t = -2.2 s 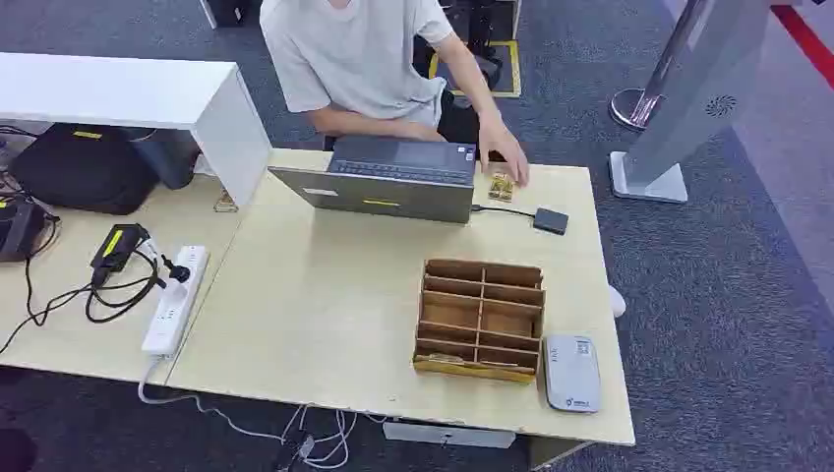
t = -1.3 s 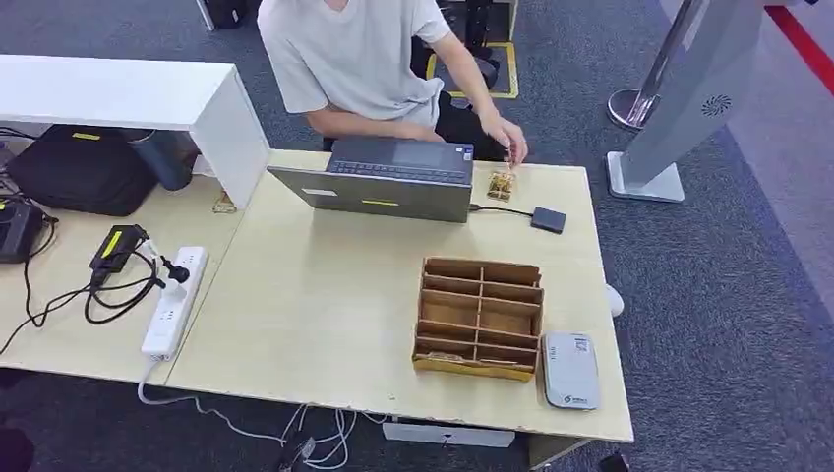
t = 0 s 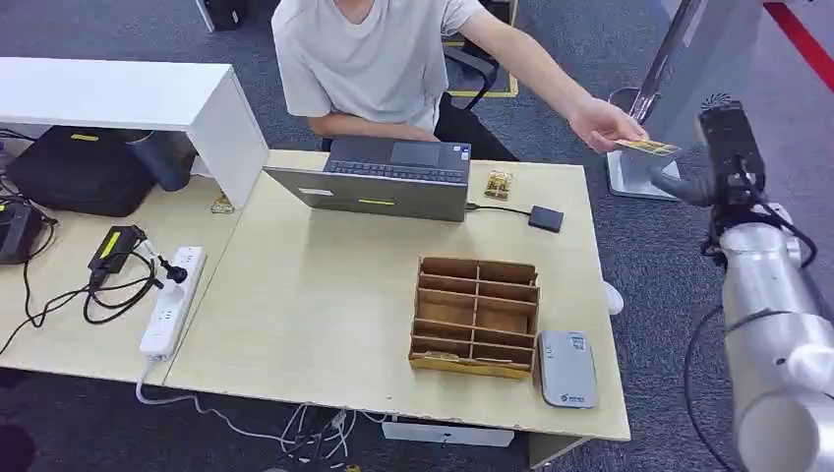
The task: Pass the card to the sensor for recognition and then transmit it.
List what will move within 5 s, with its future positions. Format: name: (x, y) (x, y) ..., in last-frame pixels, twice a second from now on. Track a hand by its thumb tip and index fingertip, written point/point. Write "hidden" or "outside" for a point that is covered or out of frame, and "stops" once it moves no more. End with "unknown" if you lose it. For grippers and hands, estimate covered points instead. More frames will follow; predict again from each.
yellow patterned card: (646, 146) (551, 127) (505, 134) (501, 138) (522, 117) (537, 117) (555, 132) (583, 176) (592, 236) (596, 299) (572, 325)
robot hand: (654, 179)/(705, 123) (536, 141)/(588, 70) (502, 146)/(552, 57) (497, 150)/(542, 59) (519, 123)/(534, 95) (537, 115)/(548, 103) (555, 127)/(567, 116) (581, 177)/(598, 162) (589, 238)/(604, 223) (592, 299)/(603, 284) (568, 325)/(579, 312)
human hand on the right: (625, 137)/(639, 145) (535, 121)/(554, 132) (492, 128)/(507, 137) (487, 133)/(504, 142) (507, 114)/(516, 129) (501, 143)/(519, 152) (442, 128)/(445, 135) (365, 111)/(362, 127) (355, 112)/(352, 129) (362, 117)/(360, 132) (394, 126)/(395, 137)
human hand on the left: (425, 133)/(439, 142) (425, 133)/(439, 142) (425, 133)/(439, 142) (425, 133)/(439, 142) (425, 133)/(439, 142) (425, 133)/(439, 142) (425, 133)/(439, 142) (424, 131)/(438, 141) (417, 130)/(431, 140) (409, 130)/(422, 140) (391, 128)/(404, 137)

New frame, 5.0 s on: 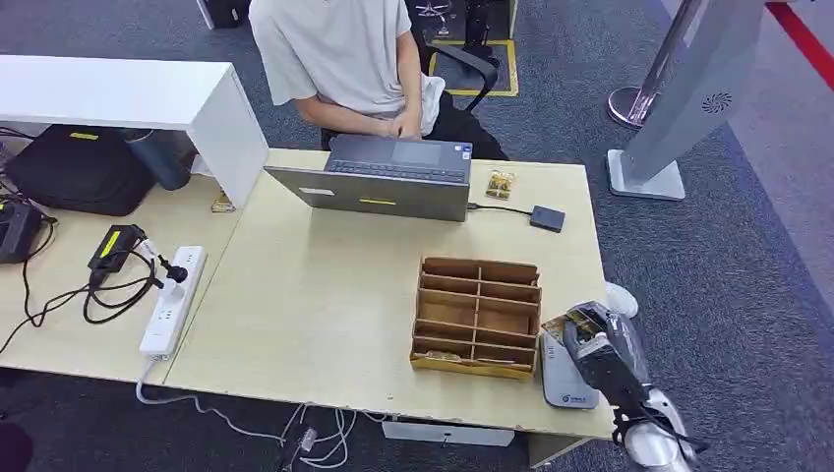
yellow patterned card: (572, 325) (573, 348) (574, 300) (517, 201) (465, 118) (487, 132) (505, 152) (503, 180) stops
robot hand: (568, 325)/(579, 312) (563, 350)/(572, 337) (567, 301)/(578, 287) (508, 205)/(517, 185) (442, 132)/(450, 99) (416, 181)/(426, 111) (401, 241)/(417, 141) (442, 345)/(483, 252) (495, 426)/(548, 349) (490, 410)/(526, 337) (485, 394)/(504, 326)
human hand on the right: (394, 126)/(395, 137) (412, 132)/(415, 140) (414, 132)/(420, 140) (429, 117)/(433, 131) (452, 105)/(452, 126) (481, 120)/(483, 141) (503, 144)/(509, 162) (495, 182)/(507, 192) (486, 188)/(503, 199) stops
human hand on the left: (391, 128)/(404, 137) (399, 130)/(413, 139) (401, 129)/(416, 138) (407, 130)/(422, 138) (413, 130)/(427, 138) (410, 126)/(425, 136) (411, 125)/(426, 135) (419, 128)/(434, 136) stops

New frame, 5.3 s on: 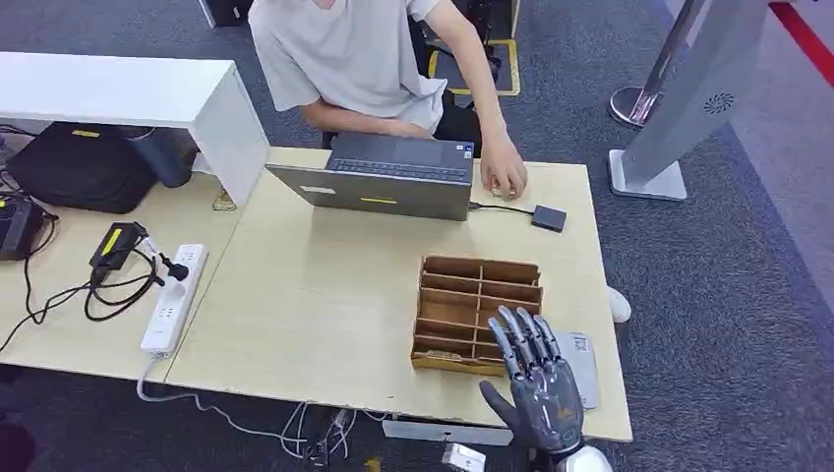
robot hand: (482, 385)/(491, 319) (469, 370)/(476, 304) (471, 378)/(476, 311) (482, 387)/(485, 319) (486, 385)/(490, 318) (487, 377)/(491, 310) (487, 370)/(491, 302) (492, 369)/(498, 301) (502, 373)/(510, 306) (505, 380)/(513, 312) (490, 385)/(494, 319)
human hand on the right: (489, 186)/(507, 196) (488, 186)/(508, 196) (488, 185)/(510, 196) (486, 184)/(509, 197) (486, 184)/(509, 196) (486, 184)/(510, 196) (486, 184)/(509, 196) (486, 184)/(509, 196) (487, 184)/(509, 195) (432, 122)/(438, 132) (342, 17)/(324, 23)

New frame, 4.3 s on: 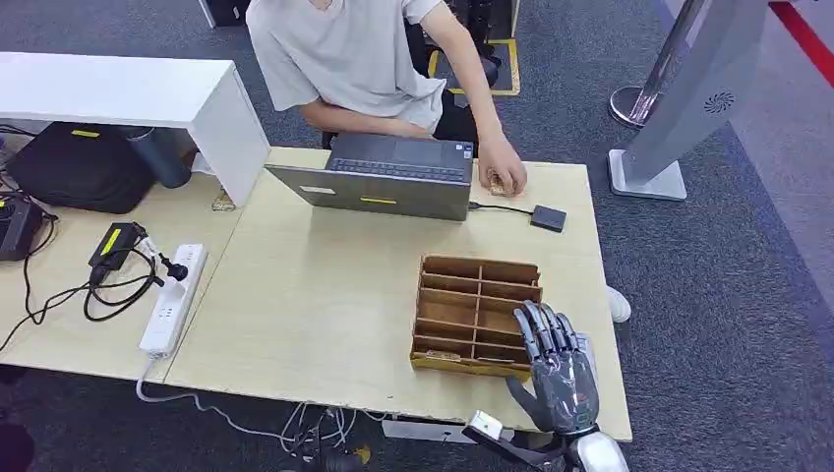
thin tan card: (498, 362) (498, 362) (498, 362) (498, 362) (498, 362) (498, 362) (505, 366) (508, 366) (510, 340) (508, 297) (500, 224)
robot hand: (508, 378)/(517, 310) (500, 382)/(506, 316) (476, 390)/(477, 323) (477, 388)/(479, 321) (479, 385)/(481, 322) (486, 374)/(485, 342) (501, 368)/(502, 358) (504, 368)/(505, 359) (500, 339)/(501, 330) (492, 297)/(493, 286) (485, 224)/(486, 212)
human hand on the right: (487, 185)/(509, 194) (349, 27)/(331, 38) (331, 1)/(314, 1) (319, 1)/(302, 3) (311, 1)/(293, 5) (317, 1)/(298, 3) (316, 1)/(298, 3) (320, 1)/(302, 2) (338, 1)/(320, 2) (402, 53)/(383, 57) (480, 126)/(464, 138)

